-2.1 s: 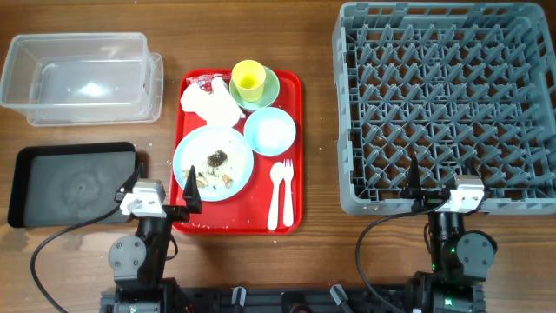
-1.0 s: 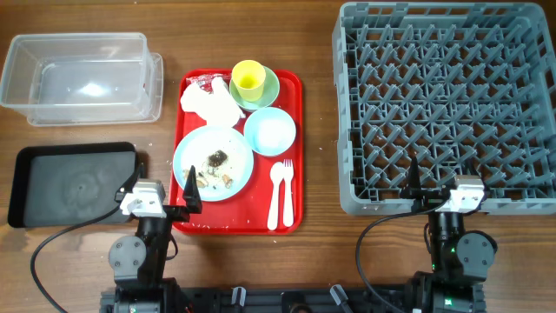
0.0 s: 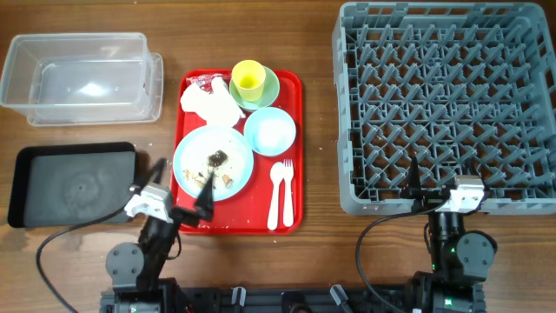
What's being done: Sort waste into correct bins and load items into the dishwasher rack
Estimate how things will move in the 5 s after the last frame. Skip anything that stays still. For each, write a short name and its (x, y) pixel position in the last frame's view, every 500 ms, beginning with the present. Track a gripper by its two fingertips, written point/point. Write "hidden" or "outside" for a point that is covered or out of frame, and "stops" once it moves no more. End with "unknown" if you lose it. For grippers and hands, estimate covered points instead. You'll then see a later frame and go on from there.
large white napkin: (215, 103) (215, 103) (215, 103) (215, 103) (216, 103) (218, 103) (217, 99) (205, 85) (70, 38) hidden (78, 91)
robot's left gripper: (169, 158)/(213, 174) (169, 152)/(211, 171) (173, 104)/(211, 99) (173, 99)/(214, 85) (184, 108)/(208, 99) (193, 112)/(211, 105) (207, 110)/(207, 110) (207, 80)/(207, 80) (88, 48)/(88, 48) (57, 53)/(67, 23) (167, 66)/(184, 47)

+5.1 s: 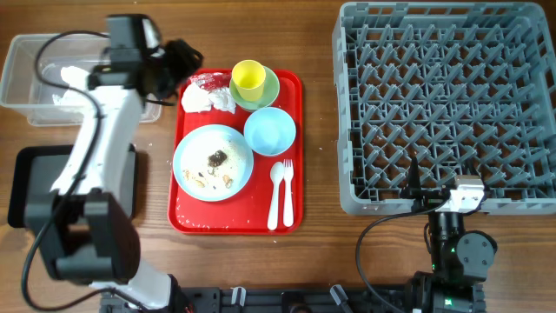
small crumpled white napkin: (208, 99) (210, 100) (207, 87) hidden hidden hidden (114, 82) (114, 82) (114, 82) (114, 82) hidden
robot's left gripper: (184, 75)/(203, 59) (196, 106)/(210, 93) (204, 108)/(204, 108) (171, 68)/(171, 68) (70, 42)/(73, 34) (131, 73)/(143, 42) (197, 96)/(209, 73) (201, 101)/(210, 80) (200, 92)/(203, 84) (199, 89)/(199, 89) (171, 64)/(171, 64)

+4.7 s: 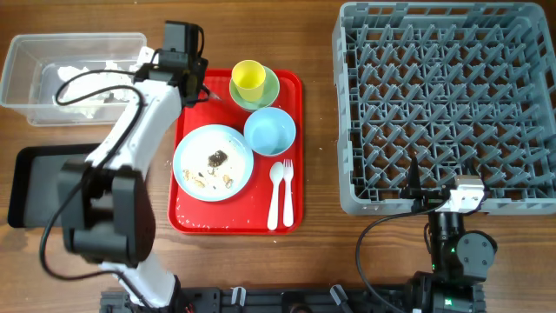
red wrapper: (200, 86) hidden hidden (119, 96) (119, 99) (119, 103) (117, 103) hidden hidden hidden (117, 103)
robot's left gripper: (191, 76)/(191, 76) (120, 52)/(120, 52) (56, 75)/(59, 50) (111, 66)/(111, 66) (134, 90)/(134, 90) (113, 99)/(114, 98) (106, 80)/(109, 72) (225, 140)/(249, 132) (242, 163)/(262, 161) (247, 167)/(254, 166) (254, 169)/(254, 169)

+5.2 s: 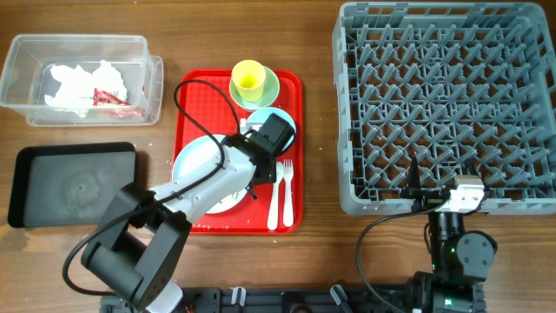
light blue plate: (212, 174) (213, 167) (212, 161) (190, 156) (142, 148) (96, 142) (80, 143) (74, 136) (65, 154) (63, 161) (122, 159)
rice and food scraps: (211, 179) (209, 173) (205, 168) (183, 164) (137, 158) (96, 157) (84, 179) stops
robot's left gripper: (251, 170)/(251, 170) (249, 157)/(249, 157) (246, 154)/(246, 154) (236, 144)/(237, 144) (182, 127)/(182, 127) (120, 109)/(120, 109) (73, 111)/(73, 111) (55, 109)/(55, 109) (34, 131)/(34, 130) (38, 139)/(38, 139) (100, 133)/(100, 133)

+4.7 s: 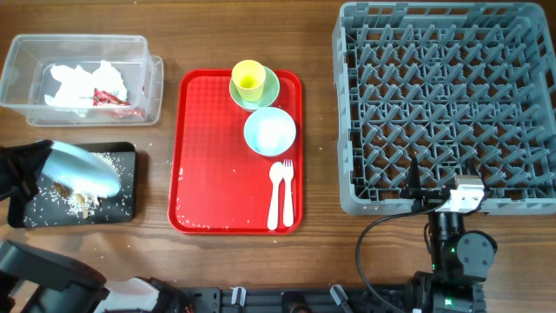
light blue plate: (76, 169) (162, 150) (200, 170) (210, 175) stops
robot's left gripper: (51, 142)/(51, 142) (154, 126)/(154, 126) (227, 151)/(227, 151) (242, 161)/(242, 161) (225, 159)/(256, 151) (102, 142)/(129, 104) (66, 149)/(85, 106) stops
robot's right gripper: (415, 158)/(465, 160) (415, 158)/(465, 160) (415, 158)/(465, 160) (415, 158)/(465, 160) (415, 158)/(465, 160) (421, 152)/(480, 148) (415, 190)/(487, 158) (358, 110)/(365, 64) (246, 107)/(283, 92) (238, 170)/(279, 158) (243, 170)/(285, 163)

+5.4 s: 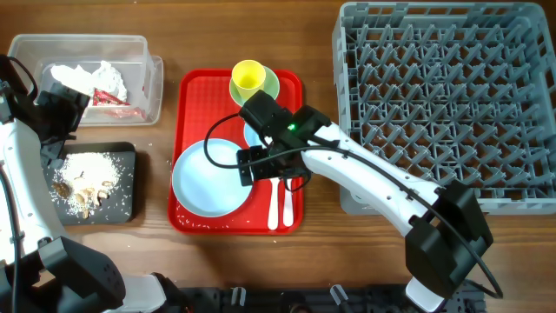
white plastic spoon: (275, 196) (275, 196) (275, 196) (275, 196) (275, 196) (275, 196) (275, 196) (275, 196) (273, 191) (287, 152) (368, 63)
robot's right gripper: (245, 177)/(287, 171) (238, 175)/(279, 169) (258, 178)/(299, 169) (240, 164)/(280, 157) (260, 176)/(294, 169) (265, 195)/(289, 189) (267, 194)/(289, 188) (260, 196)/(282, 189) (272, 194)/(275, 194) (277, 147)/(280, 146) (372, 53)/(376, 54)

